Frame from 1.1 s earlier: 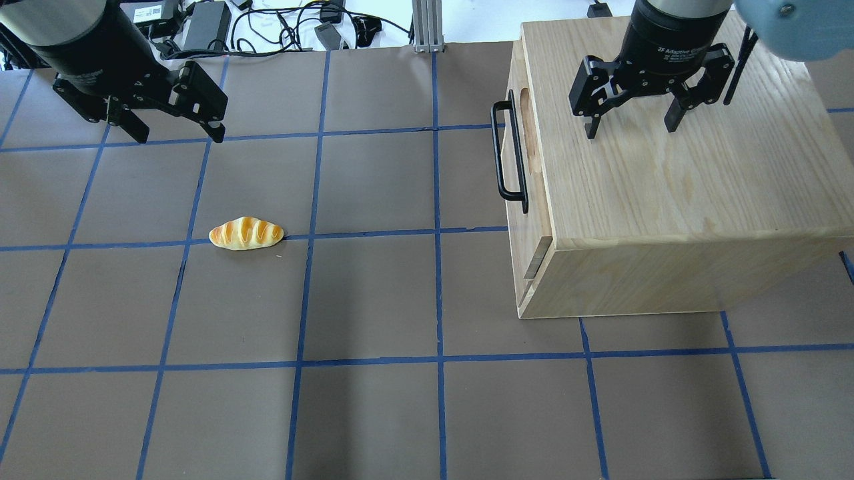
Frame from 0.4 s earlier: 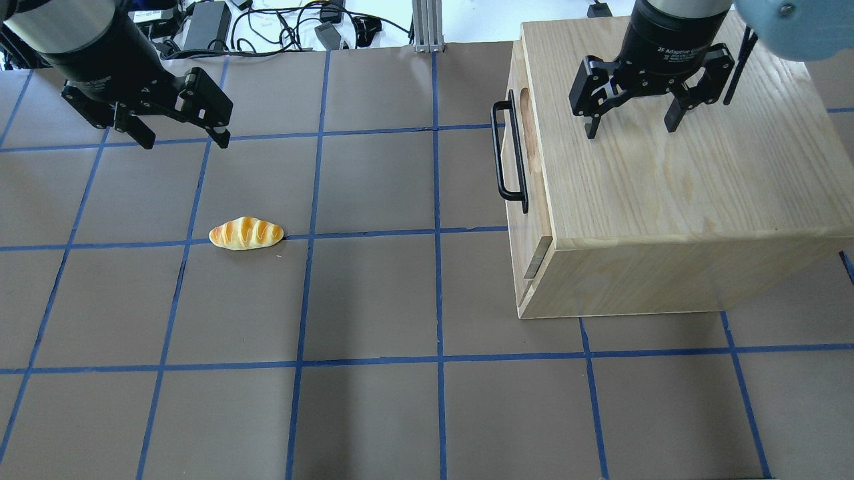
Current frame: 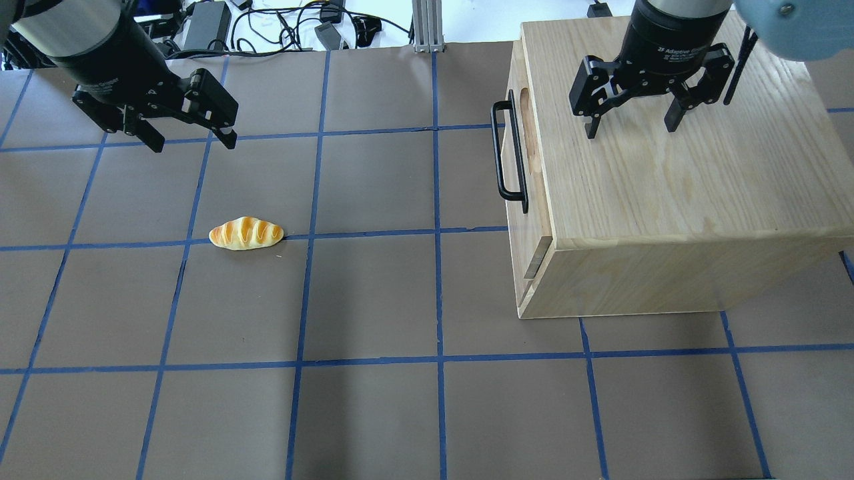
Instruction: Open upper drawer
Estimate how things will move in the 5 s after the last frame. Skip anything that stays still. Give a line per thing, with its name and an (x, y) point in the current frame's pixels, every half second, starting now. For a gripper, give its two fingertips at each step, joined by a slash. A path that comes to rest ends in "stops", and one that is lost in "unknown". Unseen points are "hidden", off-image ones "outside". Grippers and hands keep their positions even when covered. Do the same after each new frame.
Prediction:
robot's left gripper: (163, 146)/(230, 144) (187, 145)/(252, 135) (352, 125)/(403, 85) (437, 141)/(480, 95) (454, 160)/(497, 118) (456, 169)/(500, 129) (456, 169)/(501, 131) (459, 170)/(506, 135) (458, 171)/(507, 140) (456, 171)/(507, 143) (455, 171)/(506, 147)

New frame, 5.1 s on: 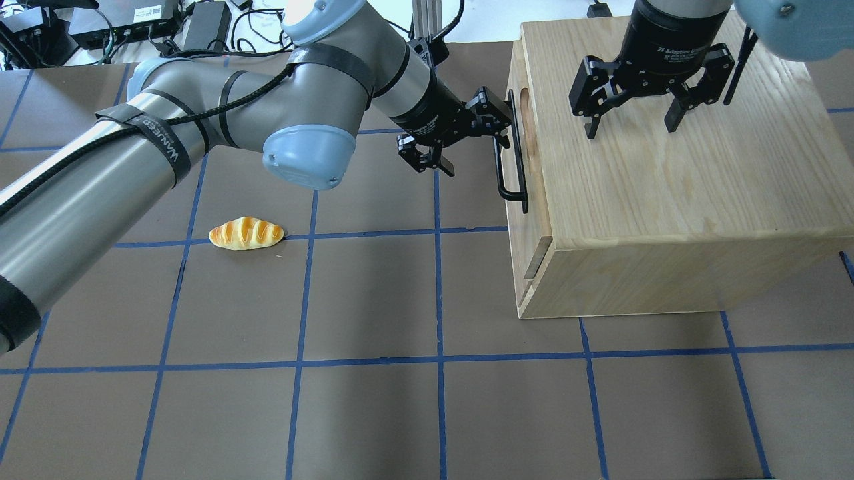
wooden drawer with black handle: (624, 159) (620, 159) (599, 159) (577, 160) (555, 160) (511, 161) (491, 162) (479, 163) stops
robot's left gripper: (455, 172)/(506, 147) (446, 172)/(498, 151) (437, 171)/(489, 152) (408, 167)/(459, 151) (377, 163)/(427, 146) (343, 160)/(392, 142) (314, 162)/(364, 148) (295, 157)/(348, 141) (229, 138)/(290, 124) (136, 126)/(215, 121) (123, 122)/(205, 119)

